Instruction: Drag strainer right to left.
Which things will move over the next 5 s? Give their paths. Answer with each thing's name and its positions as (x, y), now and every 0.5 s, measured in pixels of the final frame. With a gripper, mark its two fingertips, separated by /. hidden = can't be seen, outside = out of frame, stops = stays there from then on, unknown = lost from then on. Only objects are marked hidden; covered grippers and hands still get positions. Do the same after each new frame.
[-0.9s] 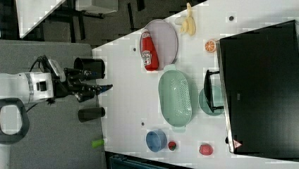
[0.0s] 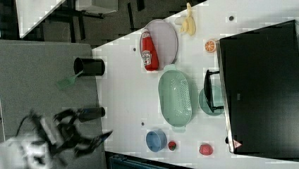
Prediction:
green strainer: (176, 99) (176, 99) (176, 99) (174, 99) (170, 100) (166, 100) (157, 102) (149, 103) (143, 103) (138, 103) (132, 103)
robot gripper: (93, 112)/(113, 131) (128, 103)/(141, 122) (162, 95)/(169, 114) (177, 91)/(181, 109) (170, 92)/(173, 109) (162, 92)/(165, 109) (154, 94)/(157, 110) (147, 94)/(149, 110) (142, 93)/(143, 109) (138, 94)/(138, 109) (133, 97)/(133, 112)

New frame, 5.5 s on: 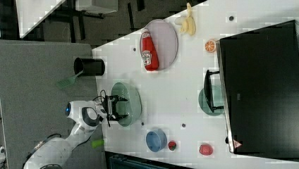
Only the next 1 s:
robot gripper: (128, 100)/(128, 115) (108, 91)/(113, 109) (88, 83)/(97, 103)

